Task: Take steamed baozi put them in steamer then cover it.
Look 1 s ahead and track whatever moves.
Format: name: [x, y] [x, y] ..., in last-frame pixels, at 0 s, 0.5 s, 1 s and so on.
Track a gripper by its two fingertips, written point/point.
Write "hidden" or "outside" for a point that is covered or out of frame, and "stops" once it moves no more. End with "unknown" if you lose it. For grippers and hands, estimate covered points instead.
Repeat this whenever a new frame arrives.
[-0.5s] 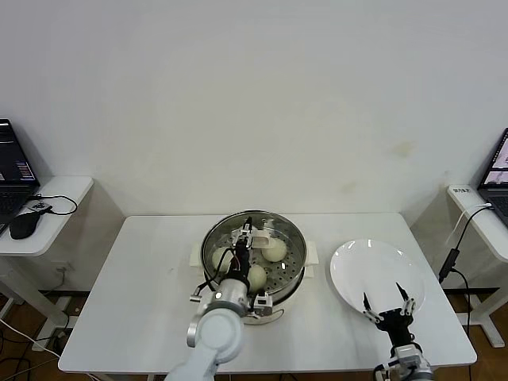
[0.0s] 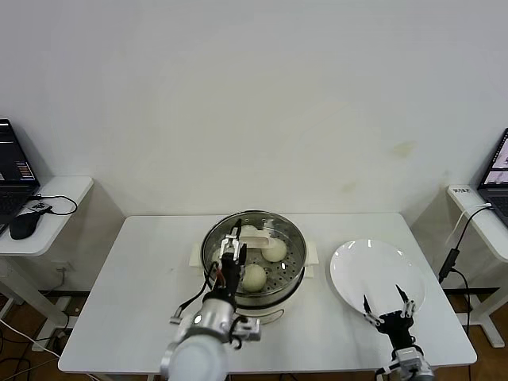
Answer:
robot's left gripper: [239, 220]/[246, 244] [173, 243]/[203, 264] [123, 287]/[164, 290]
robot's right gripper: [396, 286]/[365, 295] [388, 289]/[358, 299] [385, 296]/[355, 308]

